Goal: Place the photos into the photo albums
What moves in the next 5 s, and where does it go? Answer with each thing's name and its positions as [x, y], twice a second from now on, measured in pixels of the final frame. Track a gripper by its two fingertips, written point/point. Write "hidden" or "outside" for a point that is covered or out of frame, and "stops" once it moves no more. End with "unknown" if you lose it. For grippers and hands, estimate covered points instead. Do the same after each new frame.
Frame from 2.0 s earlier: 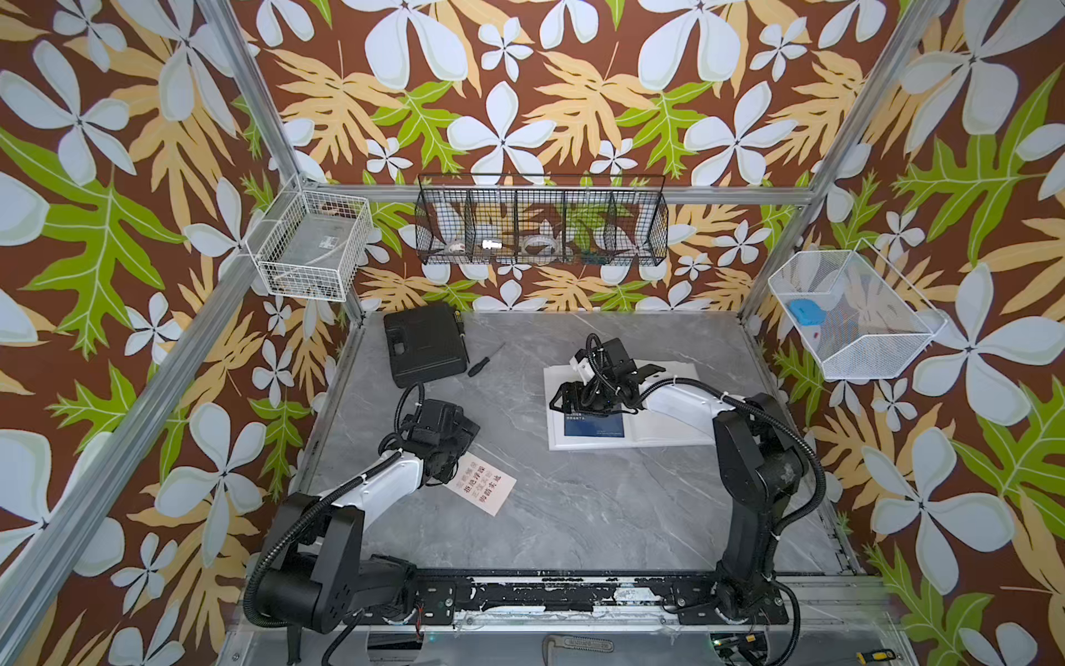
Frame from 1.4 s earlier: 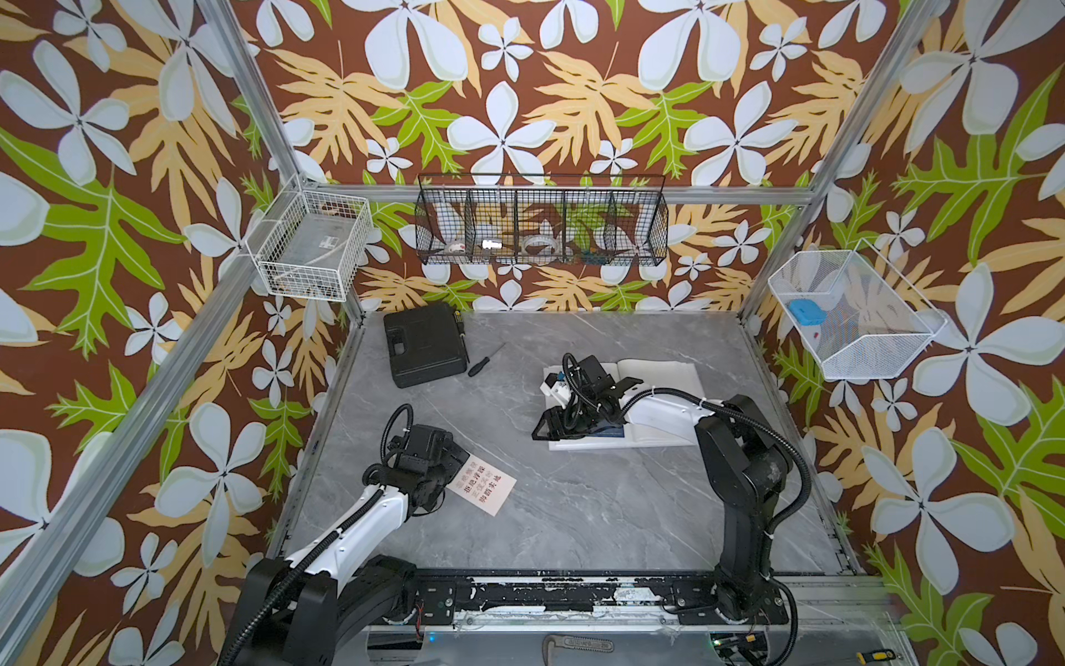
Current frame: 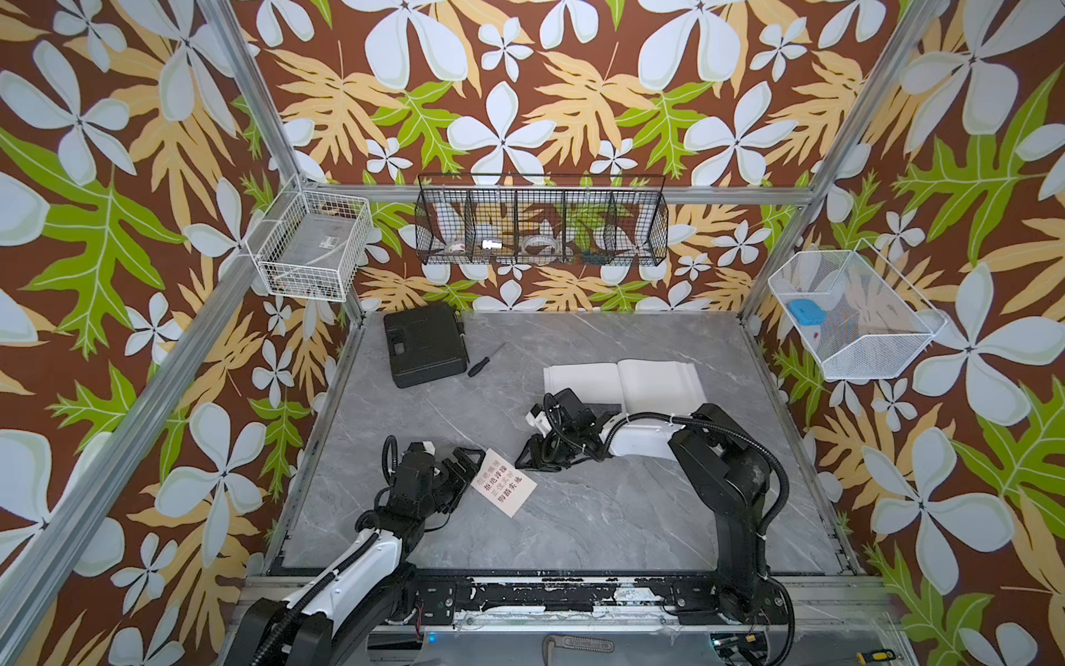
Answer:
pink card with red characters: [501, 481] [503, 481] [504, 481] [503, 481] [502, 481] [498, 478] [495, 477] [492, 474] [488, 455] [485, 413] [483, 392]
robot's left gripper: [465, 486]/[483, 457] [472, 488]/[488, 459] [466, 489]/[484, 458] [465, 487]/[485, 458] [465, 487]/[485, 458] [468, 482]/[488, 456] [472, 485]/[484, 468] [478, 480]/[478, 480] [478, 458]/[478, 457] [473, 411]/[473, 411] [471, 399]/[471, 398]
robot's right gripper: [517, 467]/[527, 468] [510, 463]/[518, 464] [508, 460]/[517, 461] [515, 458]/[525, 458] [514, 472]/[520, 472] [512, 472]/[518, 472] [509, 471]/[514, 471] [510, 470]/[514, 470] [523, 435]/[541, 438] [530, 401]/[545, 415] [515, 394]/[524, 407]

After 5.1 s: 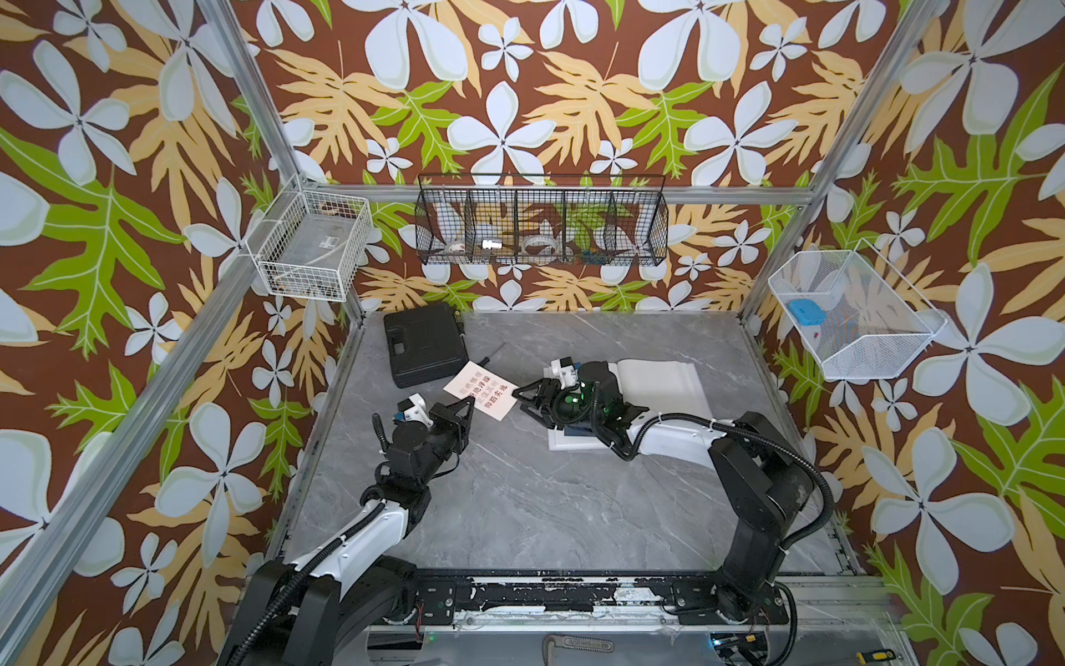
pink card with red characters: [483, 390] [484, 388] [493, 379] [540, 363] [619, 362] [639, 373] stops
robot's left gripper: [471, 399]/[471, 398] [473, 396]/[473, 395] [474, 392]/[474, 392] [477, 383]/[485, 360] [537, 382]/[566, 375] [545, 391]/[575, 394] [542, 391]/[571, 396] stops
robot's right gripper: [513, 393]/[521, 406] [506, 383]/[508, 389] [504, 382]/[505, 385] [554, 351]/[555, 352] [636, 360]/[636, 360] [655, 367]/[656, 368] [661, 366]/[662, 366] [667, 366]/[668, 367] [660, 368]/[660, 368] stops

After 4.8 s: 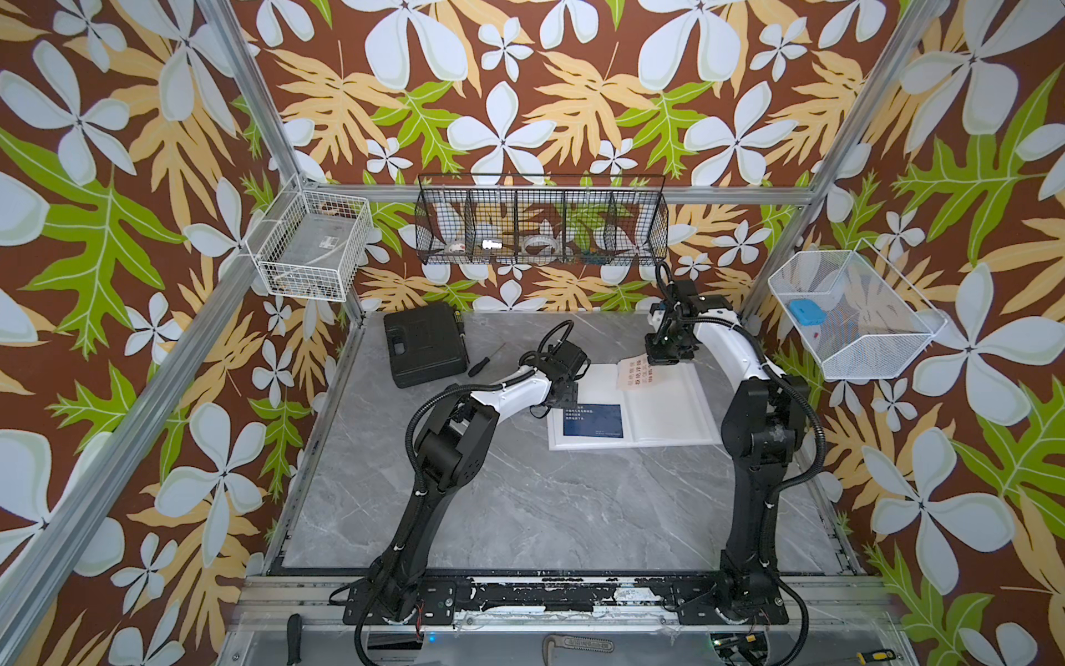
pink card with red characters: [636, 371] [640, 378] [641, 381] [635, 382] [632, 383] [621, 383] [608, 383] [605, 383] [600, 383] [591, 384] [591, 383]
robot's right gripper: [653, 363]/[653, 363] [651, 373]/[652, 373] [654, 377]/[654, 377] [641, 379]/[657, 379] [638, 373]/[662, 377] [618, 370]/[647, 374] [600, 373]/[631, 376] [604, 374]/[637, 376] [594, 378]/[626, 380] [584, 378]/[615, 382] [585, 377]/[615, 382]

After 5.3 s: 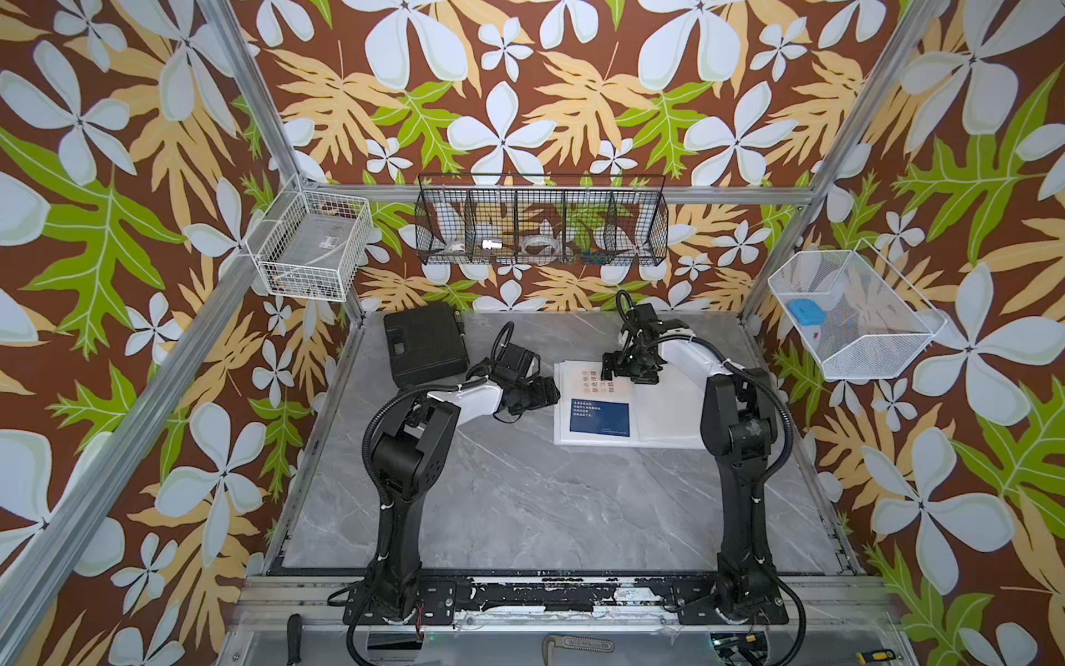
pink card with red characters: [599, 381] [601, 379] [602, 378] [602, 378] [597, 375] [590, 382] [582, 392] [581, 393] [578, 392] stops
open white photo album: [637, 403] [639, 402] [641, 401] [641, 401] [635, 399] [631, 402] [628, 407] [627, 408] [623, 402] [618, 396] [615, 394]
robot's left gripper: [532, 403]/[559, 395] [532, 403]/[559, 395] [543, 396]/[573, 389] [547, 385]/[577, 378] [531, 387]/[562, 380] [514, 404]/[545, 391] [509, 378]/[542, 369] [527, 382]/[556, 375] [537, 383]/[564, 377] [530, 395]/[557, 390] [515, 401]/[543, 389]
robot's right gripper: [603, 378]/[635, 381] [625, 370]/[660, 370] [619, 377]/[646, 381] [606, 390]/[634, 396] [600, 398]/[631, 400] [576, 408]/[598, 400] [590, 410]/[619, 406] [587, 409]/[618, 408] [587, 409]/[618, 409] [583, 398]/[611, 399] [583, 398]/[610, 398]

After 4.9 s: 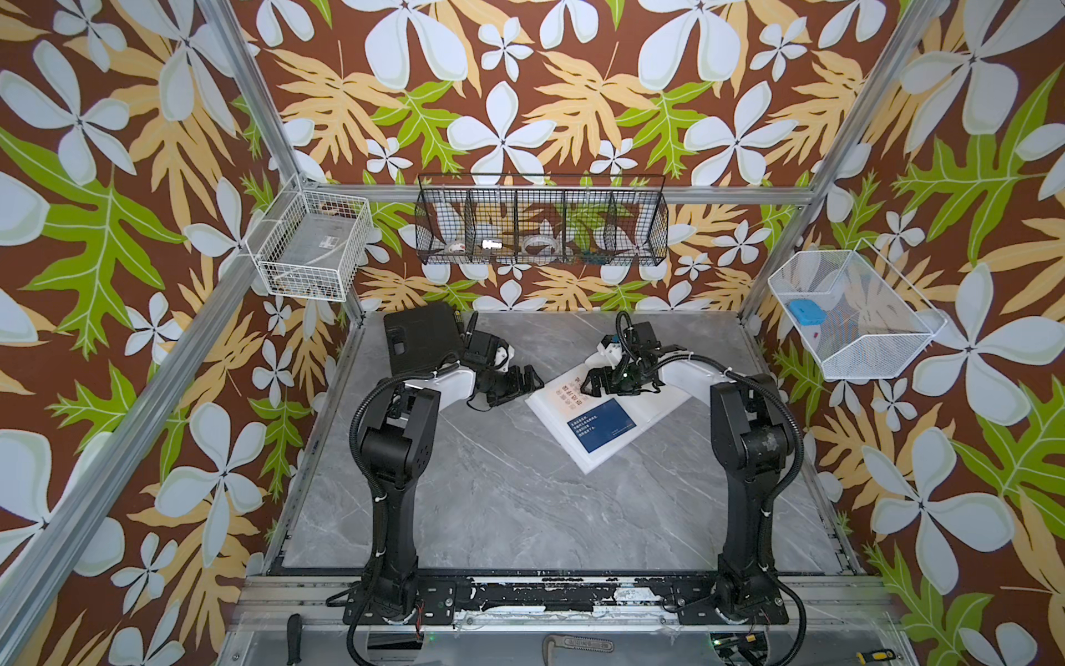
pink card with red characters: [572, 391] [571, 391] [571, 391] [571, 391] [568, 391] [563, 390] [559, 388] [557, 388] stops
open white photo album: [616, 395] [612, 393] [612, 393] [612, 393] [608, 390] [600, 385] stops
robot's left gripper: [514, 399]/[542, 388] [525, 403]/[551, 390] [512, 409]/[541, 395] [524, 416]/[550, 397] [530, 417]/[551, 395] [512, 417]/[537, 394] [518, 412]/[537, 386] [526, 407]/[541, 380] [513, 399]/[535, 375] [504, 399]/[529, 378] [503, 401]/[529, 382]
robot's right gripper: [583, 398]/[610, 398] [580, 396]/[606, 396] [579, 396]/[605, 395] [579, 396]/[605, 396] [574, 391]/[598, 390] [571, 391]/[593, 389] stops

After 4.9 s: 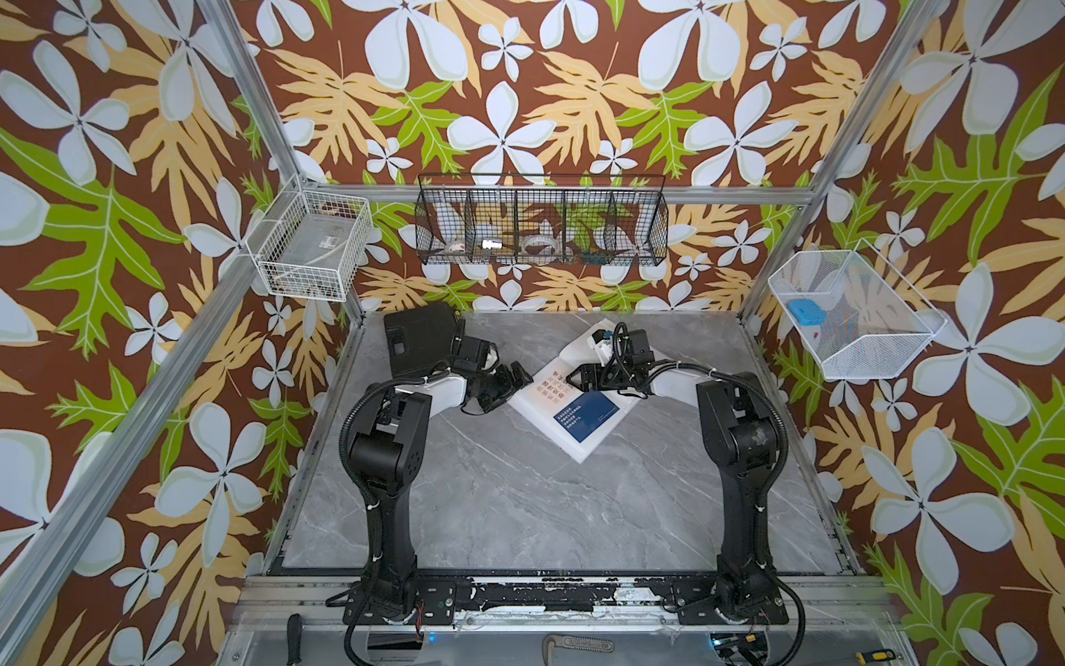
open white photo album: [592, 385] [592, 385] [592, 385] [592, 385] [589, 385] [589, 385] [589, 385] [589, 385] [588, 387] [584, 398] [581, 409]
dark blue card with white text: [586, 415] [586, 415] [586, 415] [586, 415] [586, 415] [586, 415] [586, 415] [586, 415] [582, 416] [565, 421] [548, 427]
robot's left gripper: [504, 401]/[530, 382] [506, 402]/[532, 383] [503, 403]/[530, 386] [506, 406]/[532, 389] [509, 410]/[534, 394] [507, 423]/[531, 402] [506, 423]/[530, 402] [503, 424]/[526, 399] [508, 421]/[529, 395] [511, 417]/[530, 391] [501, 399]/[521, 375]

